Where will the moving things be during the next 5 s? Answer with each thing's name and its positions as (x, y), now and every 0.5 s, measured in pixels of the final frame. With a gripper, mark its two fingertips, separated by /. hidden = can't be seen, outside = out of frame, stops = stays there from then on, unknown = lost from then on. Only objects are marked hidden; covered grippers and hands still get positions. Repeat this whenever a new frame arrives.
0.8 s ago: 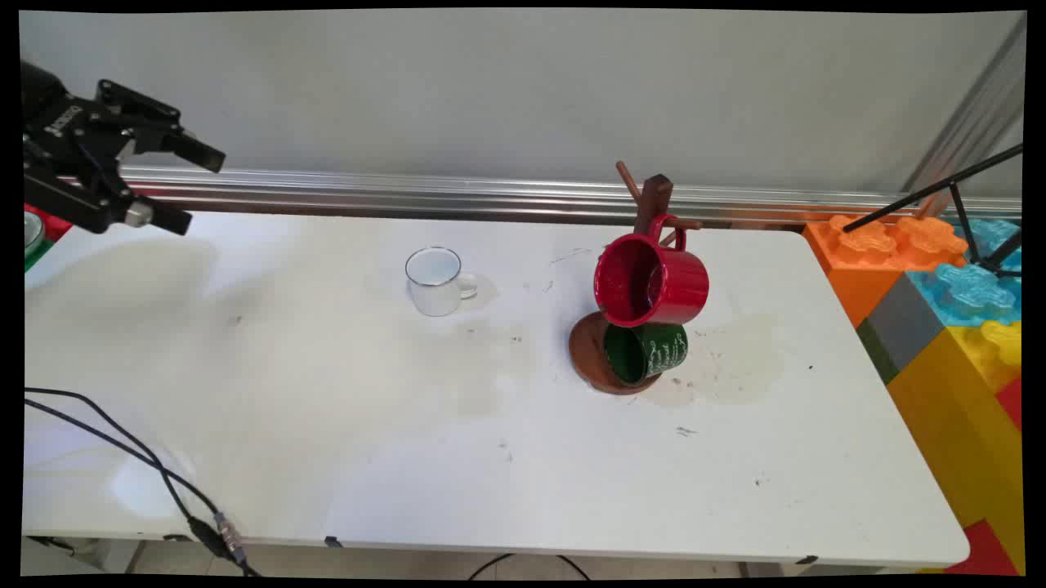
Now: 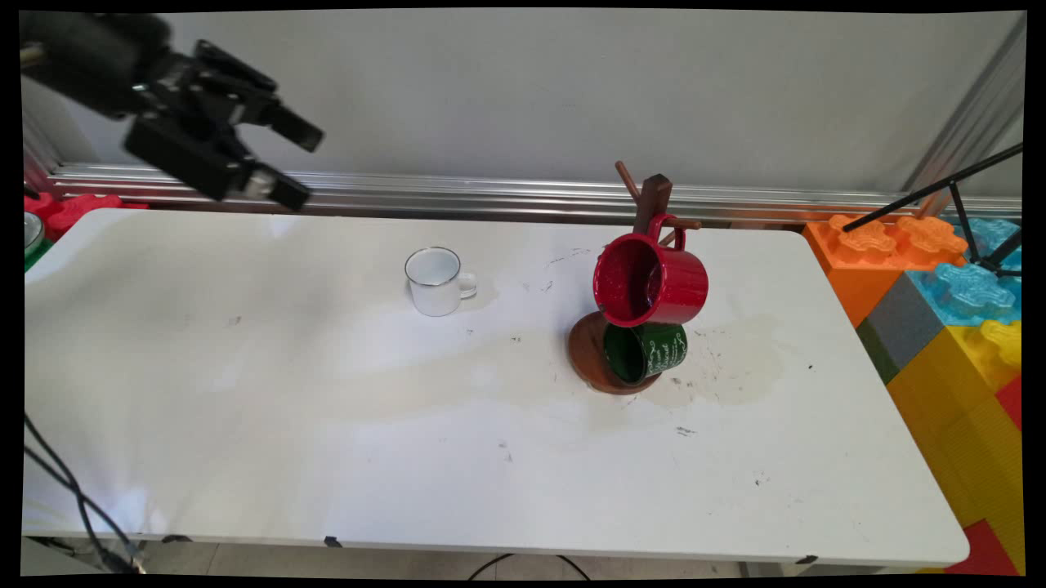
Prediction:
red mug: (652, 278) (652, 278) (652, 278) (652, 278) (652, 278) (652, 278) (653, 278) (658, 279) (669, 283) (684, 272) (691, 262)
black robot gripper: (306, 199)/(320, 140) (432, 240)/(435, 194) (558, 281)/(550, 248) (653, 318)/(636, 291) (680, 342)/(660, 306) (697, 350)/(670, 303) (705, 347)/(675, 300) (700, 331)/(684, 305) (700, 323)/(692, 311) (715, 315)/(707, 304) (722, 310)/(715, 298)

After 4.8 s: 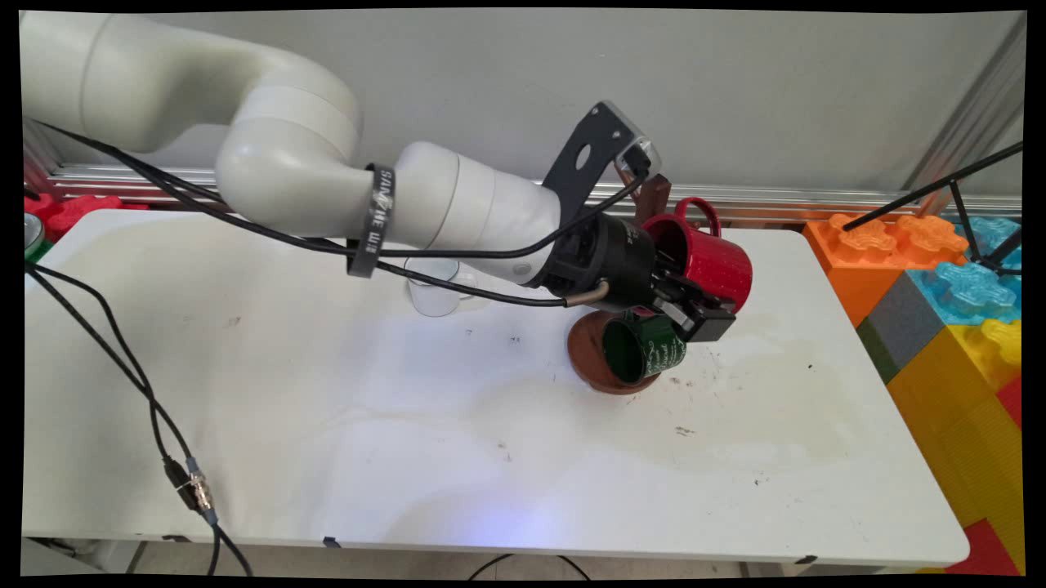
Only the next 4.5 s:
red mug: (696, 261) (684, 263) (647, 263) (567, 257) (474, 250) (438, 267) (423, 292) (420, 313) (421, 330) (423, 340)
black robot gripper: (727, 307)/(719, 296) (714, 315)/(708, 302) (672, 321)/(669, 306) (582, 318)/(581, 303) (479, 303)/(480, 289) (434, 313)/(437, 300) (410, 333)/(417, 320) (405, 350)/(413, 339) (404, 364)/(413, 354) (404, 372)/(415, 361)

